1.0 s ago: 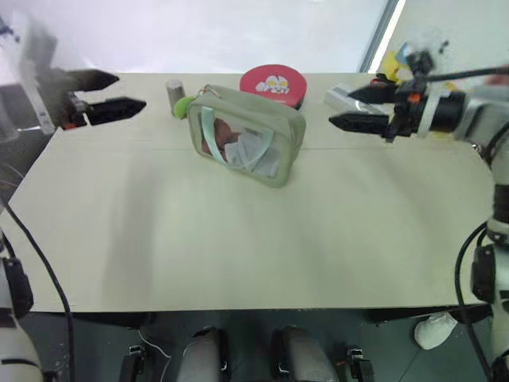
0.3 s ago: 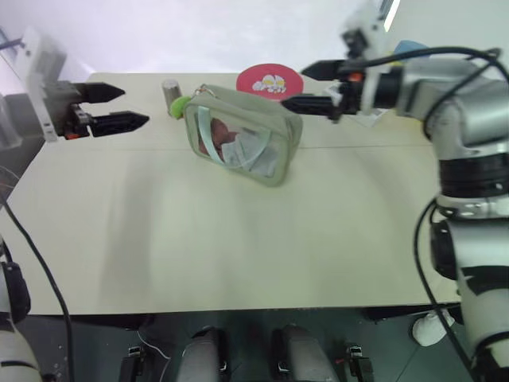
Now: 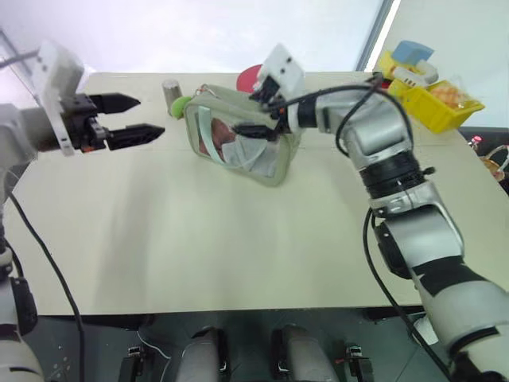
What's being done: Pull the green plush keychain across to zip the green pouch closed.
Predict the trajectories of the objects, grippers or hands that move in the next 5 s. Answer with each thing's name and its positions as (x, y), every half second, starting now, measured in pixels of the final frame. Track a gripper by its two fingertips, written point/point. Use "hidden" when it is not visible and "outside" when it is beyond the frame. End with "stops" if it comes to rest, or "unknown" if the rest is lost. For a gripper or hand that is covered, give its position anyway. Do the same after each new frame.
green pouch with clear window: (243, 135) (235, 135) (237, 161) (236, 164) (234, 165) (234, 167) (234, 167) (234, 167) (234, 167) (234, 167) (238, 165)
green plush keychain: (181, 107) (175, 111) (161, 143) (164, 151) (162, 153) (162, 155) (162, 139) (197, 128) (204, 130) (204, 130) (210, 127)
left gripper: (141, 102)/(165, 130) (133, 106)/(161, 131) (115, 105)/(145, 131) (119, 113)/(148, 138) (128, 129)/(154, 151) (147, 147)/(166, 166) (155, 142)/(160, 148) (183, 131)/(187, 139) (157, 129)/(171, 156) (166, 154)/(180, 169) (177, 165)/(179, 168)
right gripper: (248, 97)/(231, 128) (249, 122)/(243, 131) (260, 138)/(255, 148) (262, 143)/(262, 170) (283, 150)/(281, 174) (282, 158)/(277, 169) (282, 159)/(277, 167) (281, 157)/(277, 165) (281, 156)/(276, 164) (280, 157)/(276, 165) (285, 146)/(280, 169)

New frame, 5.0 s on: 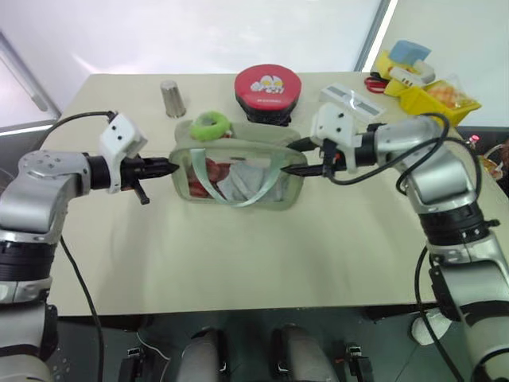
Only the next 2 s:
green pouch with clear window: (238, 165) (243, 168) (243, 169) (243, 169) (249, 171)
green plush keychain: (210, 127) (216, 135) (214, 136) (278, 112) (324, 161)
left gripper: (177, 165)/(179, 168) (181, 172)/(183, 175) (181, 173)/(182, 176) (181, 174)/(183, 177) (187, 176)/(189, 179)
right gripper: (285, 146)/(280, 169) (210, 124)/(208, 146) (216, 135)/(211, 146) (283, 111)/(281, 115) (323, 155)/(321, 159)

